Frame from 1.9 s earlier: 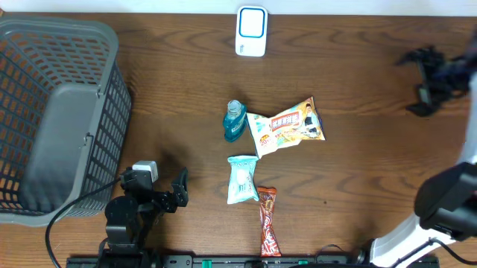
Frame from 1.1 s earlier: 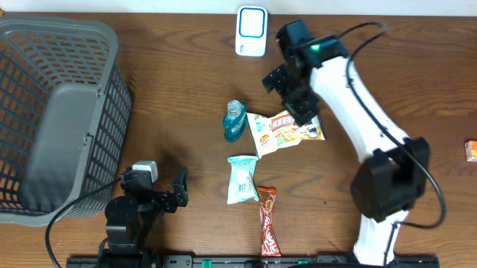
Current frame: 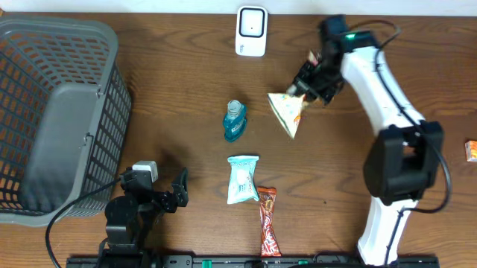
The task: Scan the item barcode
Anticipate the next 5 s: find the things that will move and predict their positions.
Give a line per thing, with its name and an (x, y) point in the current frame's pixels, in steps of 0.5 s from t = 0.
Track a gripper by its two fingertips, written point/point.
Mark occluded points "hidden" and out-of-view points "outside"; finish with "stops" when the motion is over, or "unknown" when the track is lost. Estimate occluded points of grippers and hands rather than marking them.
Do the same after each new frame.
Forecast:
yellow and white snack bag: (298, 97) (279, 90) (279, 95) (279, 97) (293, 144) (304, 168) (311, 167) (314, 135) (316, 101) (293, 62) (267, 19)
robot's right gripper: (293, 94)/(293, 94) (269, 89)/(269, 89) (270, 92)/(270, 92) (271, 93)/(271, 93) (288, 137)/(288, 137) (295, 165)/(295, 166) (302, 158)/(302, 158) (301, 137)/(301, 137) (309, 101)/(309, 102) (284, 58)/(284, 58) (268, 8)/(268, 8)

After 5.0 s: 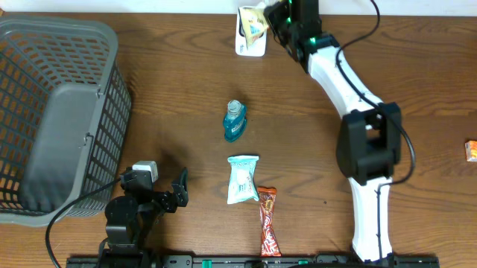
yellow and white snack bag: (265, 16) (328, 18) (391, 20) (445, 32) (466, 87) (474, 108) stops
robot's right gripper: (268, 6)/(268, 6) (256, 8)/(256, 8) (304, 3)/(305, 3) (455, 43)/(455, 43) outside outside (349, 14)/(372, 46) (237, 64)/(278, 72) (215, 106)/(252, 111) (219, 106)/(253, 113) (236, 100)/(244, 101)

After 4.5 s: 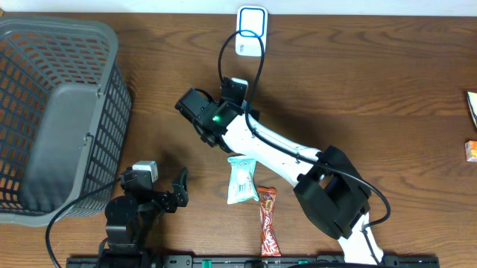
blue mouthwash bottle: hidden hidden hidden (242, 135) (246, 145) (251, 156) (251, 147) (249, 134) (254, 115) (257, 81) (255, 35)
robot's right gripper: (219, 106)/(253, 113) (236, 100)/(244, 101) (234, 103)/(244, 102) (233, 127)/(241, 124) (240, 134)/(244, 132) (245, 150)/(246, 148) (245, 150)/(245, 147) (240, 132)/(241, 127) (247, 105)/(255, 100) (246, 66)/(255, 60) (245, 24)/(251, 19)

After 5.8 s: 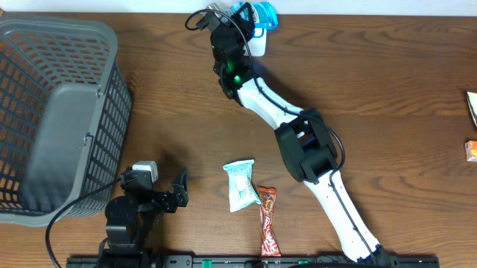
blue mouthwash bottle: (251, 16) (322, 23) (385, 42) (423, 80) (433, 98) (444, 115) (446, 119) stops
robot's right gripper: (243, 10)/(248, 4) (276, 8)/(281, 4) (399, 32)/(405, 29) (433, 73)/(441, 70) (448, 65)/(465, 71) (414, 11)/(435, 30) outside (261, 81)/(304, 66) (235, 162)/(267, 153) (230, 182)/(257, 174) (230, 188)/(251, 182)

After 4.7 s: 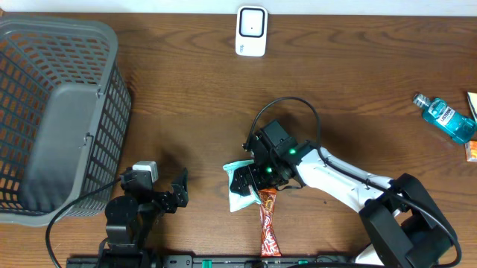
light teal wipes packet: (241, 185) (228, 191) (257, 175) (281, 147) (274, 167) (267, 174) (281, 191) (281, 191) (281, 191) (280, 190) (277, 184)
robot's right gripper: (232, 189)/(259, 181) (232, 191)/(239, 190) (264, 173)/(264, 173) (287, 148)/(287, 148) (281, 171)/(281, 171) (277, 179)/(277, 179) (277, 178)/(277, 178) (273, 157)/(280, 163) (278, 192)/(290, 192) (283, 186)/(301, 196) (285, 187)/(293, 195)

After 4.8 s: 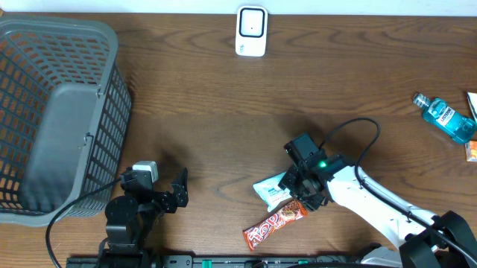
light teal wipes packet: (279, 189) (275, 177) (271, 167) (271, 167) (273, 167) (279, 165) (284, 163) (286, 161) (293, 159) (273, 170) (262, 178)
robot's right gripper: (284, 186)/(301, 199) (284, 182)/(284, 182) (263, 174)/(283, 168) (259, 161)/(283, 156) (269, 172)/(286, 169) (275, 158)/(300, 150) (268, 173)/(290, 154) (275, 178)/(293, 160) (294, 170)/(294, 170) (267, 174)/(267, 174) (260, 184)/(271, 173)

